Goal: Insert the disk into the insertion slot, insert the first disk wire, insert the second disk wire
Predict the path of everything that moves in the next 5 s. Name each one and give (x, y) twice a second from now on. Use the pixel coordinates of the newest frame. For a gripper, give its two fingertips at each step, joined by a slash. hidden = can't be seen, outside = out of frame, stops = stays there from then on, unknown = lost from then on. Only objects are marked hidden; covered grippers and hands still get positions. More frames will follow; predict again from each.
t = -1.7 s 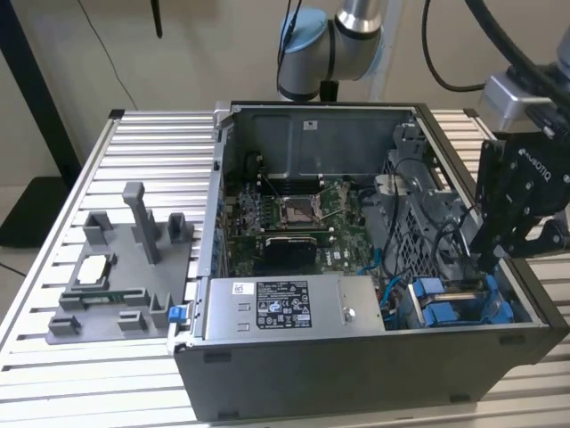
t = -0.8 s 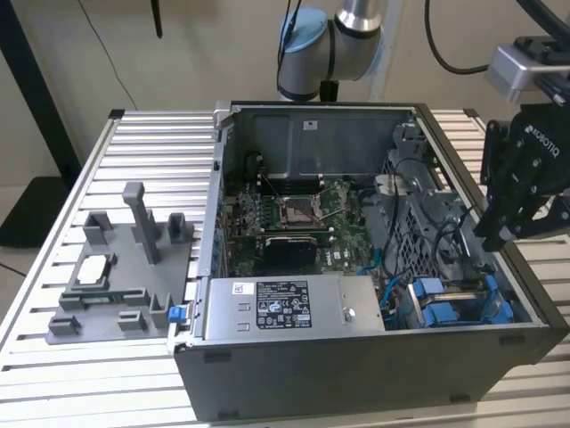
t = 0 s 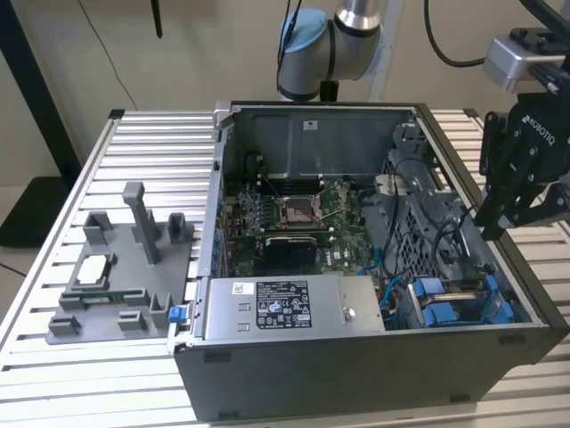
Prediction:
black Robotiq gripper: (489, 238)/(478, 222) (490, 233)/(480, 218) (492, 227)/(482, 213) (492, 225)/(484, 212) (492, 223)/(485, 212) (492, 222)/(486, 211) (492, 222)/(487, 212) (492, 221)/(487, 212) (490, 221)/(485, 212) (487, 222)/(482, 213) (483, 222)/(479, 213)

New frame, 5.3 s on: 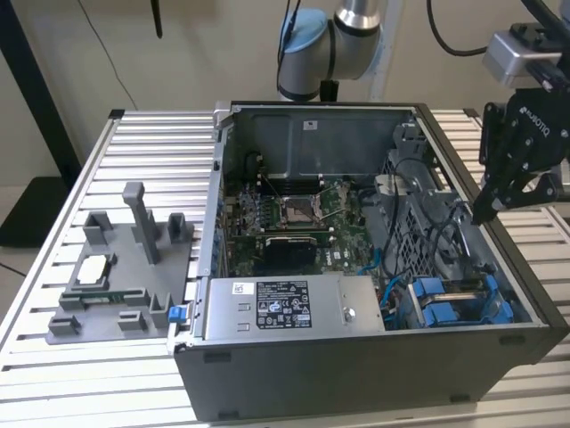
black disk cable with connector: (448, 225) (445, 225) (443, 227) (442, 232) (442, 235) (444, 237) (446, 239) (447, 241) (447, 243) stops
black Robotiq gripper: (477, 222)/(474, 213) (465, 224)/(462, 215) (458, 231)/(456, 221) (455, 241)/(452, 231) (457, 248)/(454, 238) (460, 253)/(457, 243) (465, 256)/(461, 246) (463, 260)/(459, 251) (461, 265)/(458, 255) (460, 270)/(458, 260) (460, 273)/(458, 263)

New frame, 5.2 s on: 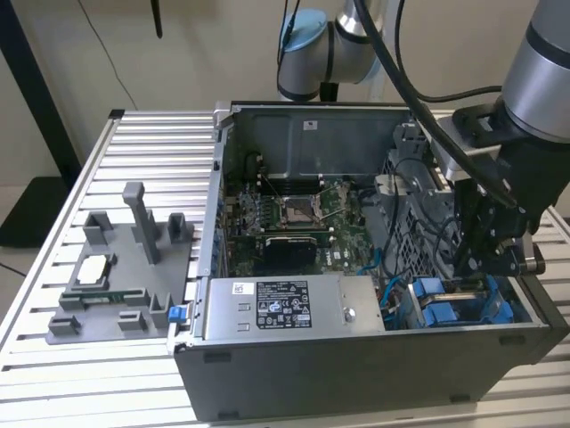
black Robotiq gripper: (460, 275)/(458, 265) (460, 275)/(458, 265) (460, 277)/(457, 267) (459, 279)/(456, 269) (459, 279)/(456, 270) (459, 280)/(456, 270) (460, 283)/(455, 269) (462, 281)/(454, 264) (464, 276)/(454, 258) (472, 264)/(462, 246) (479, 254)/(469, 237)

